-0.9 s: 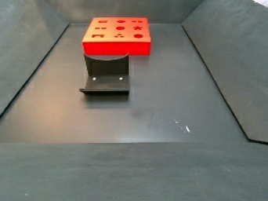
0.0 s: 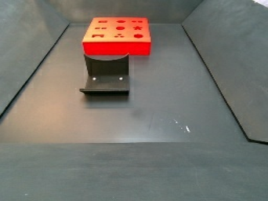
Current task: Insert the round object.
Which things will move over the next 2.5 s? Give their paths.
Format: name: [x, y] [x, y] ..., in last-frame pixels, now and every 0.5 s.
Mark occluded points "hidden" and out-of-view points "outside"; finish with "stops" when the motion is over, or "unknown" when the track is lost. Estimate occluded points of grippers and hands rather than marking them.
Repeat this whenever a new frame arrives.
green cylindrical peg: hidden hidden [116, 6] [117, 10] [118, 12] [119, 14]

